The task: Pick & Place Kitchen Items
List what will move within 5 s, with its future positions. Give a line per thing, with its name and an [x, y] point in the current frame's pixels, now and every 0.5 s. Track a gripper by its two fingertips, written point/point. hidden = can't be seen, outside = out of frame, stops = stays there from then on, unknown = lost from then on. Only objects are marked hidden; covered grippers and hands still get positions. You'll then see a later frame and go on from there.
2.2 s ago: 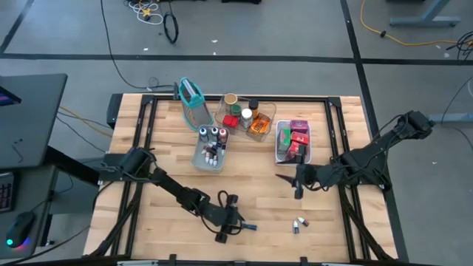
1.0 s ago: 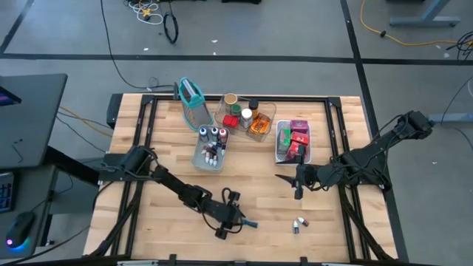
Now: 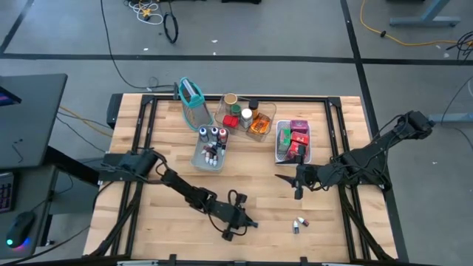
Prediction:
robot's left gripper: [250, 219]/[249, 222] [241, 188]/[241, 191] [210, 152]/[212, 155] [209, 151]/[211, 154] [210, 149]/[214, 154] [216, 148]/[219, 154] stops
robot's right gripper: [275, 175]/[276, 163] [275, 175]/[276, 164] [275, 177]/[275, 166] [275, 177]/[275, 166] [274, 181]/[274, 170] [275, 196]/[273, 185] [278, 211]/[275, 200] [294, 227]/[290, 217] [303, 228]/[302, 218] [298, 222]/[298, 214] [296, 214]/[296, 214]

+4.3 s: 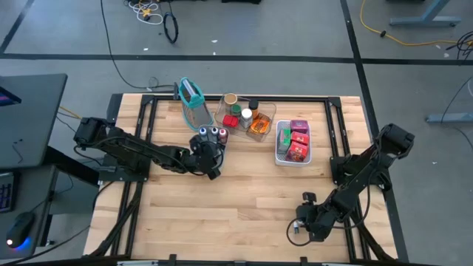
robot's left gripper: [217, 149]/[220, 154] [219, 149]/[222, 154] [219, 149]/[222, 155] [223, 149]/[226, 155] [224, 152]/[226, 158] [224, 152]/[226, 158] [224, 152]/[226, 158] [227, 153]/[229, 159] [235, 163]/[236, 170] [234, 164]/[235, 173] [235, 161]/[236, 170]
robot's right gripper: [300, 224]/[299, 215] [298, 218]/[298, 215] [293, 214]/[293, 211] [307, 220]/[309, 210] [324, 234]/[326, 223] [323, 234]/[323, 222] [321, 226]/[321, 222] [285, 202]/[286, 198] [249, 175]/[250, 170] [237, 172]/[237, 168] [236, 168]/[236, 164]

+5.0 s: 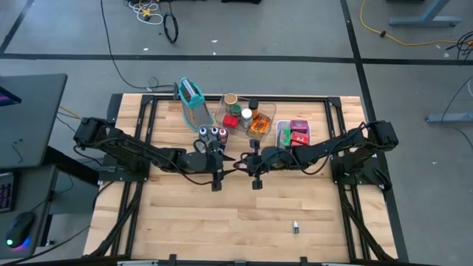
robot's left gripper: [235, 161]/[236, 170] [238, 164]/[238, 172] [238, 164]/[238, 170] [237, 164]/[238, 169] [226, 147]/[228, 152] [214, 143]/[217, 147] [219, 139]/[223, 145] [227, 135]/[230, 141] [234, 129]/[237, 136] [231, 120]/[235, 126] [231, 121]/[235, 126]
robot's right gripper: [236, 168]/[236, 164] [234, 171]/[234, 167] [234, 172]/[234, 167] [234, 169]/[235, 162] [241, 174]/[241, 164] [241, 180]/[241, 171] [246, 195]/[243, 186] [256, 214]/[252, 205] [279, 228]/[274, 219] [299, 236]/[290, 230] [299, 232]/[291, 227]

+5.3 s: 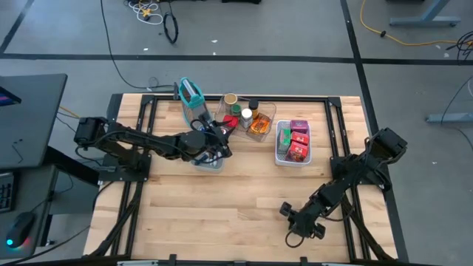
small blue bottle with white cap: hidden hidden [242, 141] [220, 143] [207, 148] stops
robot's left gripper: [231, 121]/[235, 127] [231, 122]/[235, 127] [211, 113]/[217, 118] [207, 113]/[212, 118] [200, 109]/[206, 114] [205, 133]/[209, 141] [190, 165]/[188, 173] [196, 156]/[195, 164] [186, 153]/[185, 160] [184, 145]/[185, 152] [184, 148]/[184, 154]
robot's right gripper: [294, 232]/[288, 228] [273, 224]/[271, 220] [243, 149]/[245, 145] [217, 143]/[219, 139] [207, 146]/[211, 138] [229, 150]/[232, 140] [280, 156]/[282, 147] [295, 154]/[296, 146] [305, 158]/[304, 150] [303, 166]/[302, 160] [301, 156]/[301, 156]

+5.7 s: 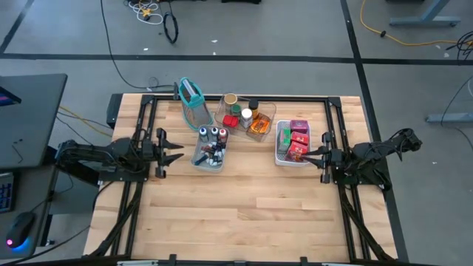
robot's right gripper: [301, 158]/[301, 155] [301, 157]/[302, 154] [301, 157]/[302, 154] [304, 170]/[303, 167] [299, 172]/[298, 169] stops

